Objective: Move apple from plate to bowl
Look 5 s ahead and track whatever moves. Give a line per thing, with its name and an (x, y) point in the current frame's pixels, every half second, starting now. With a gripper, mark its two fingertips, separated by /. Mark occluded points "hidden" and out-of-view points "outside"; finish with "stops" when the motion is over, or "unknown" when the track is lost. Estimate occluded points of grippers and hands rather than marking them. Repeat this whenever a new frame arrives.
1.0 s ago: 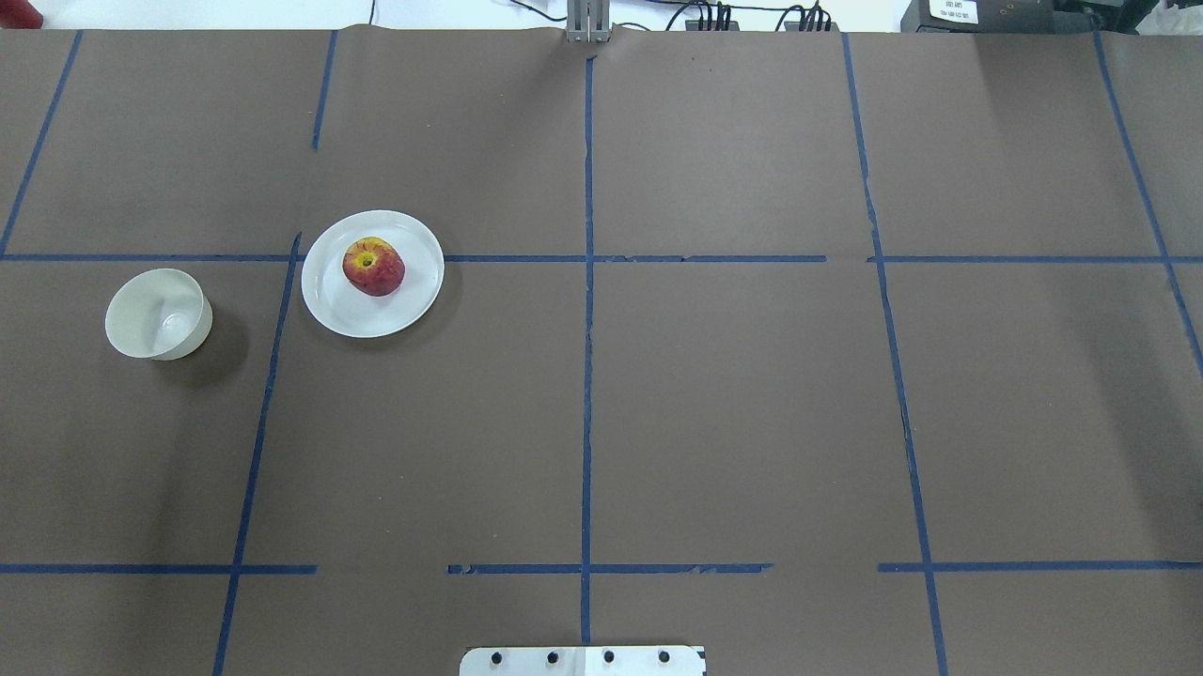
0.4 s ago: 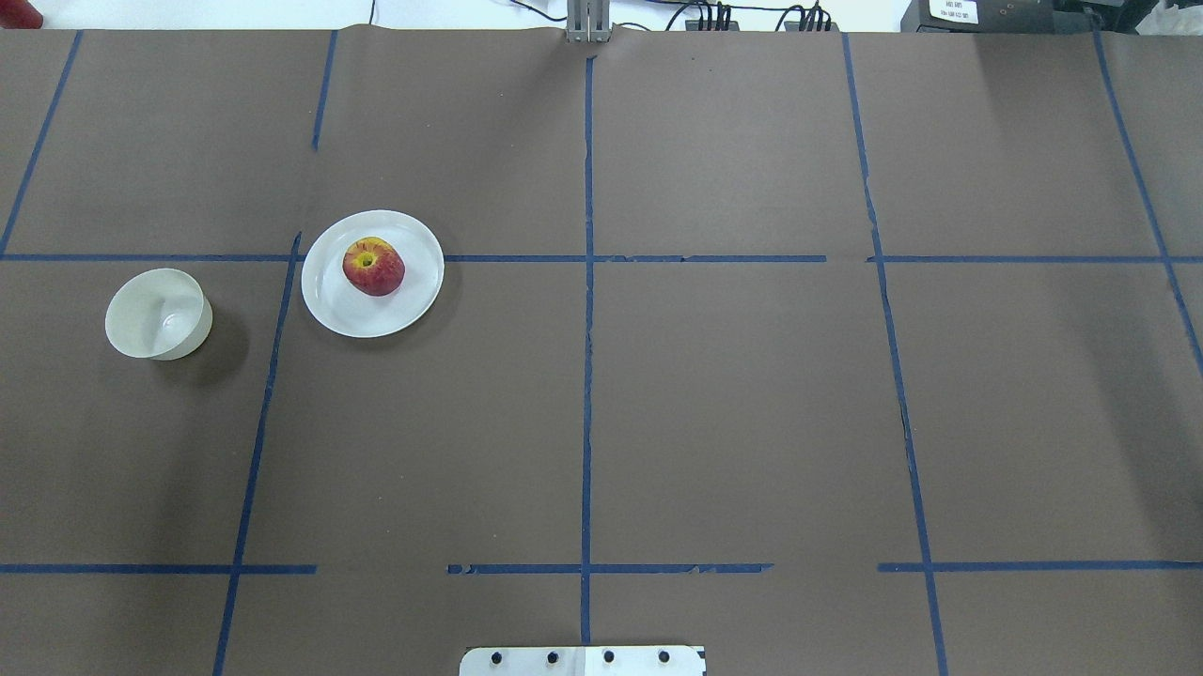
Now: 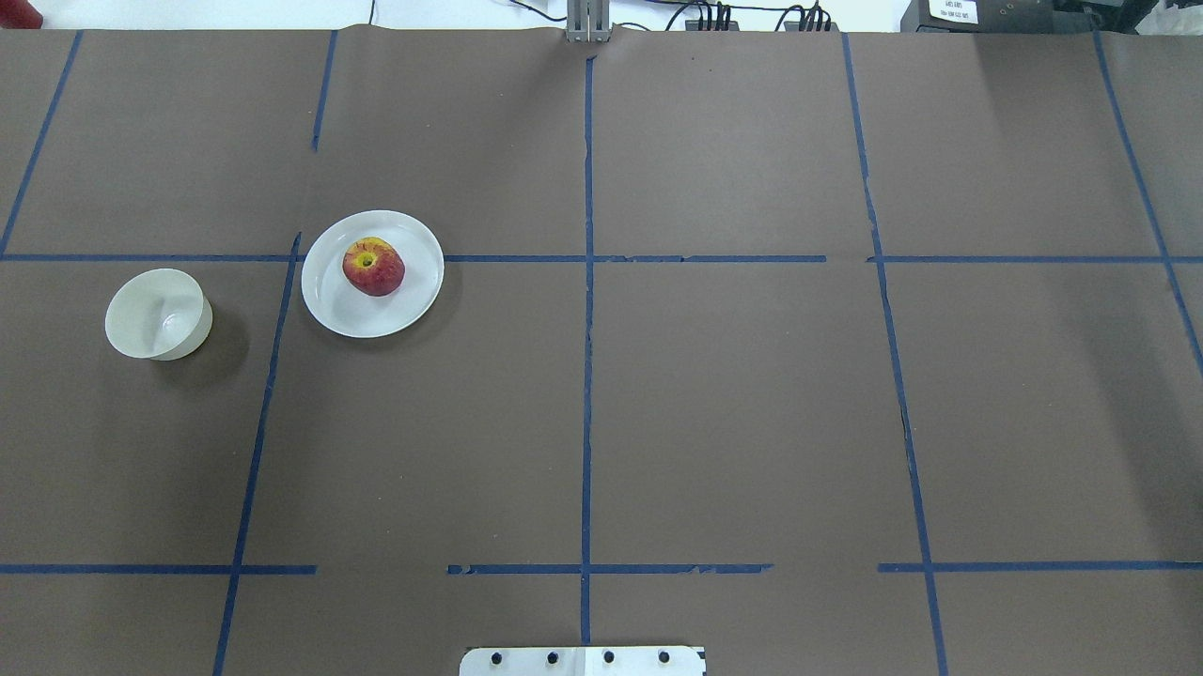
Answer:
red apple: (372, 267) (372, 267) (372, 267) (372, 267) (372, 267) (373, 267) (363, 263) (312, 239) (199, 272) (155, 294) (138, 304)
robot's left gripper: outside (9, 173)/(90, 179) (194, 199)/(272, 198) (286, 234)/(357, 228) (329, 252)/(395, 243) (343, 269)/(407, 261) (347, 272)/(407, 266) (299, 242)/(352, 239) (187, 266)/(242, 269) (138, 289)/(191, 295) (119, 298)/(172, 304)

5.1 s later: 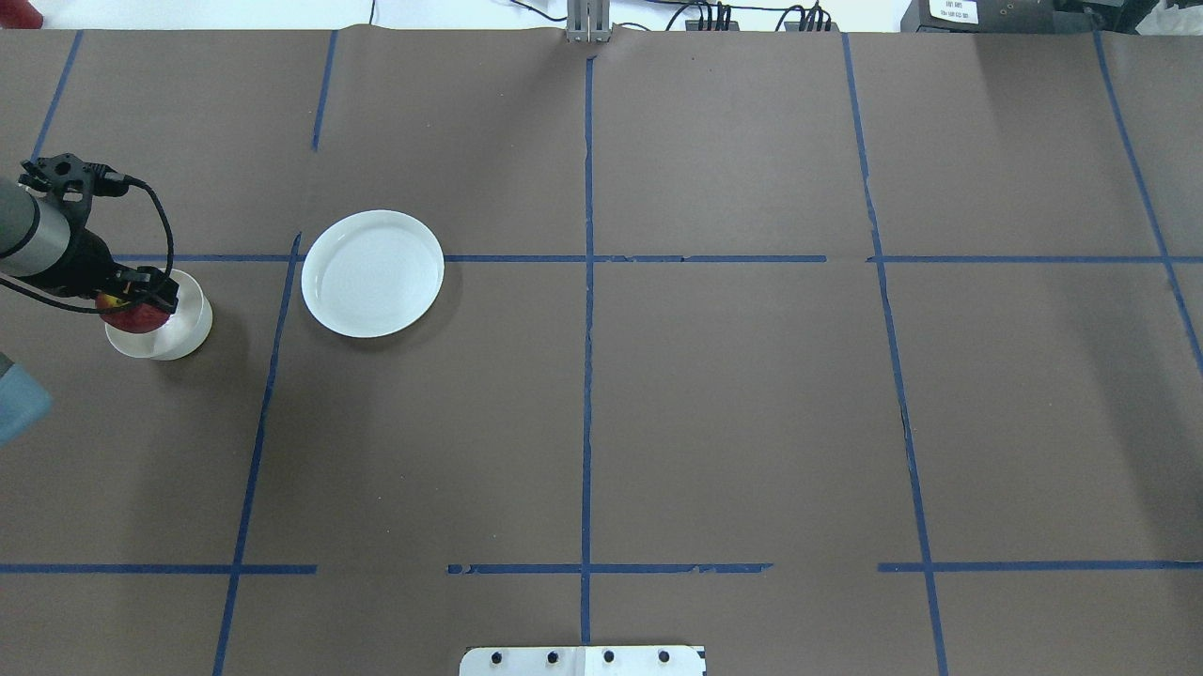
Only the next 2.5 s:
robot's left gripper: (117, 298)/(170, 305) (93, 287)/(163, 296) (27, 227)/(99, 238) outside outside outside

